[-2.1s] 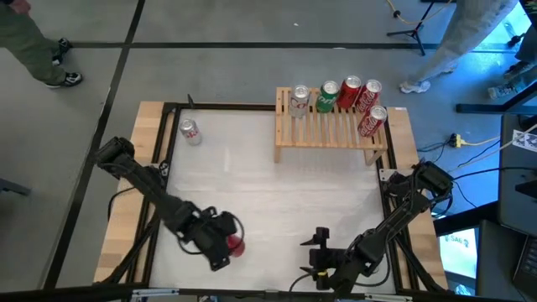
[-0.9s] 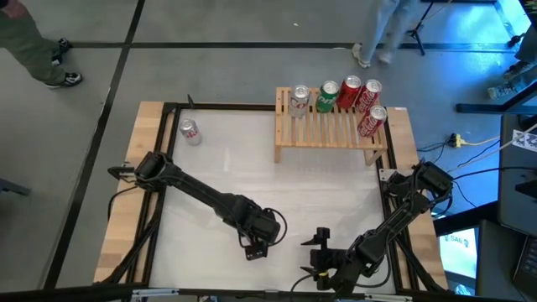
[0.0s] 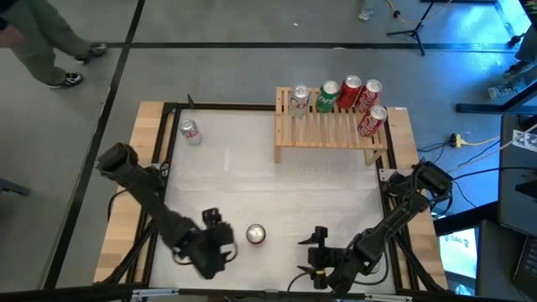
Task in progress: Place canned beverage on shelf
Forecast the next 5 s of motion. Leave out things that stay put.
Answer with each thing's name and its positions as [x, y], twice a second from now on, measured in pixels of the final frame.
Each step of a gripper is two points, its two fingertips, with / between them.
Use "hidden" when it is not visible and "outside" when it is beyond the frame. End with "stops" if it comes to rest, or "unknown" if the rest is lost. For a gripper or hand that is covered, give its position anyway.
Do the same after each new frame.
red soda can: [256, 235] [256, 235] [257, 232] [258, 229] [259, 226] [259, 222] [258, 223] [258, 224] [258, 223] [257, 218] [252, 218]
robot's left gripper: [229, 227]/[232, 251] [233, 227]/[237, 248] [245, 220]/[247, 241] [250, 232]/[249, 253] stops
robot's right gripper: [297, 265]/[299, 244] [270, 260]/[273, 239] [258, 245]/[263, 225] [262, 239]/[267, 219] [263, 244]/[266, 224] [261, 237]/[266, 217] [260, 237]/[265, 217] [260, 237]/[264, 217] [259, 238]/[265, 215] [253, 225]/[259, 206] [249, 227]/[254, 208]

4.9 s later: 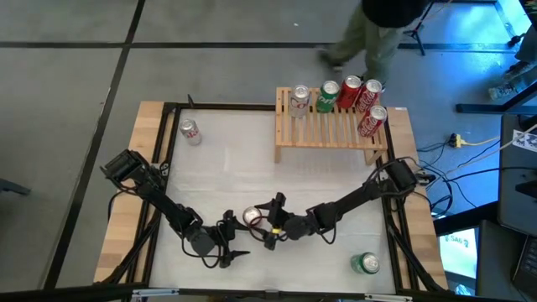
red soda can: [253, 218] [252, 219] [252, 220] [253, 222] [254, 223] [257, 224] [264, 220] [290, 197] [326, 155] [339, 130] [344, 120]
robot's left gripper: [251, 230]/[251, 252] [253, 234]/[251, 256] [253, 235]/[250, 257] [240, 233]/[239, 255] [251, 220]/[250, 241] [251, 221]/[250, 243] [241, 235]/[238, 257] [239, 237]/[236, 259] [240, 233]/[238, 255] stops
robot's right gripper: [249, 227]/[255, 208] [249, 229]/[254, 209] [250, 232]/[255, 210] [249, 231]/[253, 210] [248, 230]/[252, 210] [248, 228]/[251, 211] [254, 230]/[258, 211] [280, 203]/[289, 185] [316, 151]/[332, 138] [333, 120]/[351, 113] [340, 112]/[358, 108]

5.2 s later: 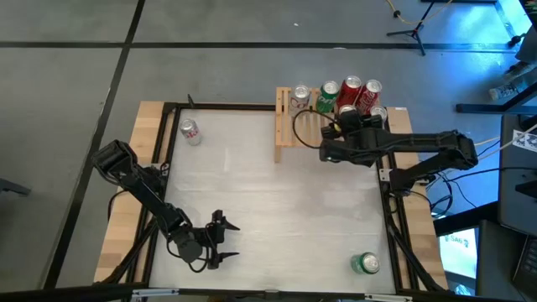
green soda can: [365, 263] [365, 263] [365, 263] [365, 263] [365, 263] [365, 263] [365, 263] [365, 263] [367, 263] [366, 259] [356, 248]
robot's right gripper: [338, 113]/[356, 109] [337, 110]/[355, 107] [334, 110]/[358, 105] [332, 112]/[355, 102] [324, 182]/[336, 159] [351, 244]/[360, 223] [367, 258]/[381, 241] [362, 268]/[375, 251] [364, 270]/[375, 254] [365, 266]/[373, 251] [356, 256]/[364, 240]

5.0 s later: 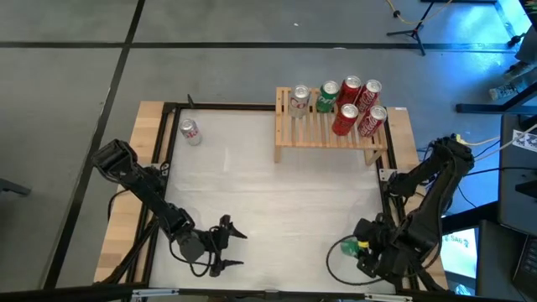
green soda can: [355, 247] [341, 201] [328, 157] [321, 133] [316, 122] [316, 122] [316, 122] [318, 121] [322, 121] stops
robot's left gripper: [248, 239]/[244, 262] [250, 223]/[247, 247] [253, 220]/[250, 242] [253, 220]/[251, 243] [254, 220]/[251, 242] [254, 219]/[251, 242] [254, 219]/[251, 242] [255, 218]/[252, 241] stops
robot's right gripper: [355, 255]/[363, 239] [347, 217]/[356, 200] [329, 161]/[339, 146] [321, 139]/[328, 123] [315, 129]/[323, 114] [314, 130]/[321, 116] [316, 124]/[324, 111] [320, 128]/[327, 115] [323, 129]/[331, 116] [323, 128]/[333, 112] [320, 117]/[330, 98]

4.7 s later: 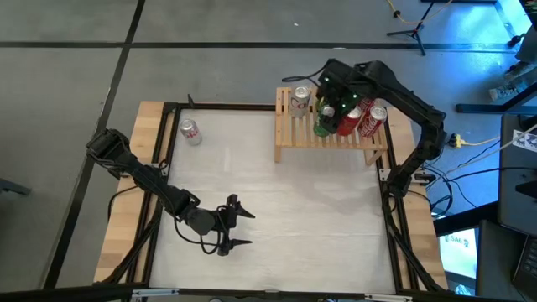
silver soda can: [190, 132] [190, 132] [190, 132] [190, 132] [190, 132] [191, 132] [193, 133] [201, 132] [231, 136] [264, 136] [278, 133]
robot's left gripper: [256, 218]/[253, 241] [257, 211]/[256, 234] [253, 180]/[255, 202] [228, 147]/[236, 166] [189, 115]/[207, 123] [181, 121]/[200, 127] [184, 125]/[199, 131] [192, 128]/[204, 134] [222, 124]/[233, 133] [253, 123]/[263, 135] [278, 119]/[287, 133]
robot's right gripper: [323, 127]/[333, 110] [324, 130]/[332, 108] [309, 182]/[311, 157] [300, 220]/[297, 195] [295, 210]/[296, 187] [293, 210]/[295, 187] [293, 210]/[295, 188] [294, 210]/[295, 188] [298, 215]/[299, 193] [300, 219]/[299, 198] [300, 219]/[299, 197]

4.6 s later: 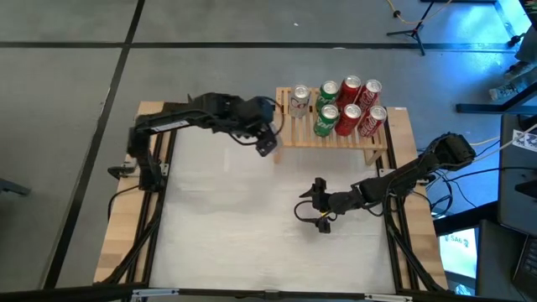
silver soda can: [271, 136] [280, 132] [288, 128] [297, 123] stops
robot's left gripper: [260, 122]/[270, 135] [280, 118]/[290, 132] [287, 110]/[295, 124] [291, 108]/[299, 122] [291, 108]/[300, 123] [297, 107]/[306, 122] [298, 107]/[308, 123] [297, 105]/[308, 125] [288, 96]/[298, 119] [261, 137]/[265, 162] [238, 174]/[240, 197]

